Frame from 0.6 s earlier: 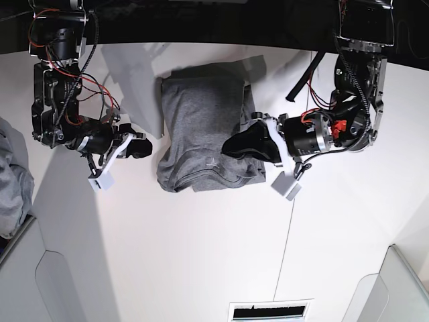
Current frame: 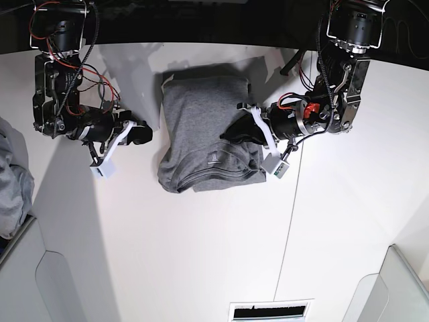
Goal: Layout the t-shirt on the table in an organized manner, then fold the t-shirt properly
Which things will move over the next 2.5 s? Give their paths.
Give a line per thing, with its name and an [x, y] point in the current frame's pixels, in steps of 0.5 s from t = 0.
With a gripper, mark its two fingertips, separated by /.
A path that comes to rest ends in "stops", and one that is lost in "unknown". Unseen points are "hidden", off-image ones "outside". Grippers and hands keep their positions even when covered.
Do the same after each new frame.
folded gray t-shirt: [209, 133] [226, 133] [232, 131] stops
robot's left gripper: [223, 138]/[223, 137] [245, 134]/[244, 133] [256, 140]/[256, 139] [267, 105]/[267, 104] [293, 4]/[293, 4] outside
robot's right gripper: [149, 143]/[149, 143] [156, 123]/[156, 123] [158, 113]/[158, 113] [142, 100]/[142, 100] [129, 33]/[129, 33] outside

